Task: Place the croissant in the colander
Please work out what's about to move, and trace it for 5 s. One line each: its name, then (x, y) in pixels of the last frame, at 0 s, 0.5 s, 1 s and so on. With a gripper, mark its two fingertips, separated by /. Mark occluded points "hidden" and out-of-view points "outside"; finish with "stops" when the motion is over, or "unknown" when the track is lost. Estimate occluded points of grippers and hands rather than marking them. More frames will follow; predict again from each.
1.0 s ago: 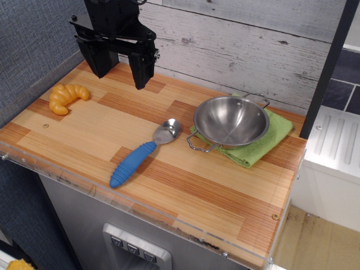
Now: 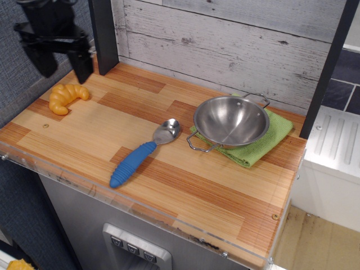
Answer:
orange toy croissant: (68, 98) (68, 98) (68, 98) (72, 98) (75, 97) (81, 94) (137, 57) (224, 87) (244, 117) (232, 123) (227, 127)
black robot gripper: (47, 76)/(82, 83) (39, 87)/(71, 94) (42, 87)/(74, 94) (51, 95)/(81, 102) (59, 99)/(84, 105) (62, 95)/(91, 99) (116, 58)/(150, 62) (204, 88)/(235, 94) (223, 116)/(255, 124) (212, 114)/(248, 123) (201, 88)/(242, 97)

